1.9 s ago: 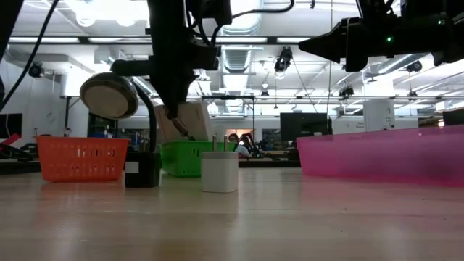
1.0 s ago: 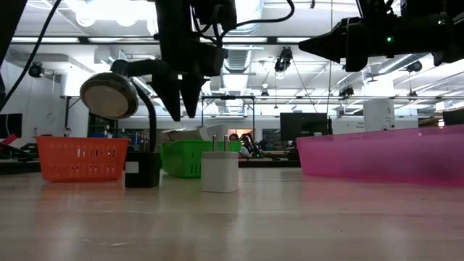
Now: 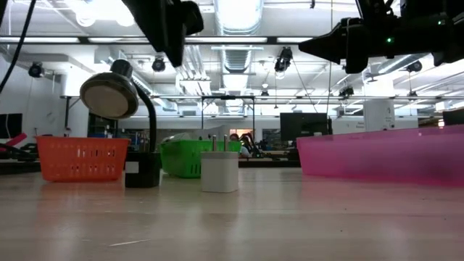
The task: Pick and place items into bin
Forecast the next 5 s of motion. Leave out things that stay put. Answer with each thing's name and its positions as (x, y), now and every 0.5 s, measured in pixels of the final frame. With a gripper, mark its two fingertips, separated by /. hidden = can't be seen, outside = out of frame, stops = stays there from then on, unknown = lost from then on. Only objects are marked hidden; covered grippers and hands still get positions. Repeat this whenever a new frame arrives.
black plug adapter: (142, 169) (142, 169) (142, 169) (142, 169) (142, 169) (143, 169) (144, 168) (114, 146) (112, 107) (96, 133) (86, 154)
robot's left gripper: (181, 64)/(169, 53) (169, 89)/(156, 82) (163, 126)/(152, 129) (162, 142)/(148, 144) (163, 159)/(148, 164) (158, 172)/(140, 180) (159, 173)/(145, 179) (129, 156)/(115, 157) (125, 100)/(118, 100) (102, 136)/(96, 140) (108, 134)/(96, 142)

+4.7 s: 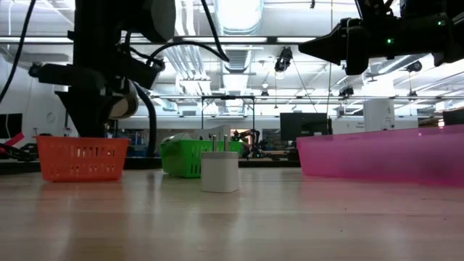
black plug adapter: (88, 150) (85, 156) (81, 163) stops
white USB charger: (220, 170) (220, 170) (220, 170) (225, 169) (231, 171) (233, 174) (233, 174) (231, 174) (219, 172) (191, 139) (151, 96)
robot's left gripper: (103, 138)/(96, 143) (108, 121)/(96, 128) (218, 76)/(207, 68) (233, 130)/(217, 139) (234, 156)/(218, 170) (244, 148)/(226, 163) (248, 158)/(229, 177) (247, 166)/(230, 183) (240, 171)/(229, 179) (210, 135)/(200, 138) (164, 89)/(158, 91)

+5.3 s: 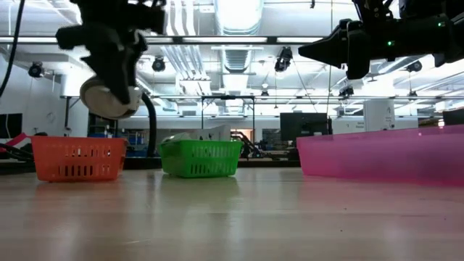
white USB charger: (124, 98) (87, 123) (94, 136) (95, 157) stops
robot's left gripper: (136, 96)/(132, 99) (99, 121)/(96, 126) (105, 122)/(103, 129) (174, 86)/(175, 89) (210, 70)/(209, 70) (171, 65)/(171, 65) (134, 65)/(134, 65) (115, 69)/(115, 69) (113, 70)/(113, 70) (115, 81)/(115, 81) (114, 78)/(114, 78)
robot's right gripper: (297, 52)/(297, 52) (297, 52)/(297, 52) (297, 52)/(297, 52) (297, 52)/(297, 52) (297, 53)/(297, 53) (297, 64)/(297, 64) (301, 79)/(301, 79) (303, 83)/(303, 83) (302, 52)/(302, 52) (337, 66)/(337, 66) (358, 70)/(358, 70)

